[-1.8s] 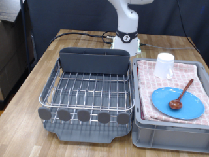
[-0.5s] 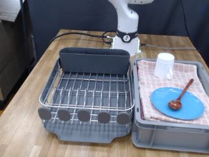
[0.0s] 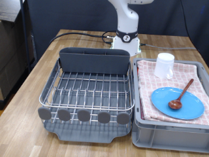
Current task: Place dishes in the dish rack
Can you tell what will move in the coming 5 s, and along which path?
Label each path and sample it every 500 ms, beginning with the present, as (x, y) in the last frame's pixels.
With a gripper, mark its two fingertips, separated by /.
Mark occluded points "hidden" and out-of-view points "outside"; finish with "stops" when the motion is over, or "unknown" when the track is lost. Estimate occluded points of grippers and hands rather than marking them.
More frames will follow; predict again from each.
gripper: outside outside (179, 2)/(206, 6) (180, 21)/(207, 26) (181, 31)/(207, 36) (185, 51)/outside (181, 67)/(206, 75) (178, 77)/(202, 85) (175, 84)/(199, 92) (173, 89)/(196, 97) (171, 92)/(194, 100)

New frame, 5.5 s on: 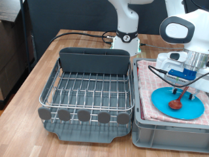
brown wooden spoon: (181, 96) (181, 96) (183, 96) (185, 85) (184, 75) (173, 66) (161, 56) (151, 46) (141, 39) (134, 35) (128, 32)
gripper: (173, 93)/(190, 99) (180, 96)/(183, 97) (181, 95)/(184, 96) (185, 89)/(187, 90) (184, 74)/(186, 75) (174, 66)/(176, 67) (157, 55)/(158, 56) (149, 49)/(150, 50) (137, 39)/(137, 40) (132, 37)/(132, 38) (123, 31)/(123, 32)

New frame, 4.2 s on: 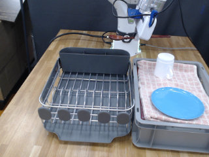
brown wooden spoon: (137, 37) (132, 34) (126, 31) (121, 32) (117, 35) (113, 38) (107, 43) (102, 49) (103, 54) stops
gripper: (135, 38)/(135, 39) (128, 34)/(128, 35) (121, 31)/(122, 32) (120, 34)/(120, 35) (119, 35)/(119, 36) (115, 40)/(115, 41) (107, 44)/(107, 45) (103, 47)/(102, 48) (103, 45)/(101, 52) (106, 42)/(104, 52) (112, 34)/(109, 43)

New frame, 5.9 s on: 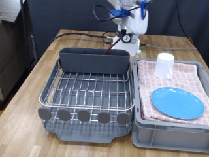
gripper: (124, 35)/(132, 43) (139, 38)/(154, 47) (140, 39)/(157, 47) (148, 42)/(168, 51) (156, 47)/(176, 55) (155, 62)/(176, 66) (154, 68)/(175, 72) (153, 71)/(173, 74) (153, 77)/(172, 79) (153, 82)/(172, 84) (153, 87)/(173, 89)

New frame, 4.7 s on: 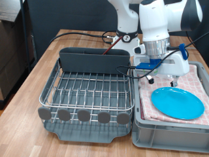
blue plate: (178, 103) (178, 103) (179, 104) (182, 105) (186, 106) (185, 106) (182, 104) (177, 100) (174, 89) (174, 73) (160, 63)
gripper: (153, 84)/(172, 86) (154, 89)/(173, 91) (155, 91)/(175, 94) (160, 92)/(168, 93) (164, 93)/(164, 93) (162, 93)/(163, 93) (160, 90)/(161, 90) (157, 83)/(157, 83) (155, 72)/(155, 72) (154, 53)/(154, 53) (152, 46)/(152, 47)

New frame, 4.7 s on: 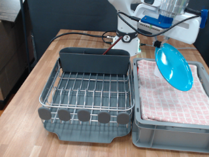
blue plate: (174, 67) (151, 60) (128, 53) (106, 48) (85, 45) (68, 45) (58, 51) (56, 58) (56, 63) (58, 67) (60, 69)
gripper: (156, 47)/(156, 47) (140, 40)/(141, 41) (109, 30)/(109, 31) (98, 28)/(99, 28) (67, 19)/(67, 20) (60, 19)/(61, 20) (51, 26)/(51, 27) (49, 35)/(50, 36) (49, 40)/(50, 41) (52, 45)/(53, 45) (54, 48)/(55, 49)

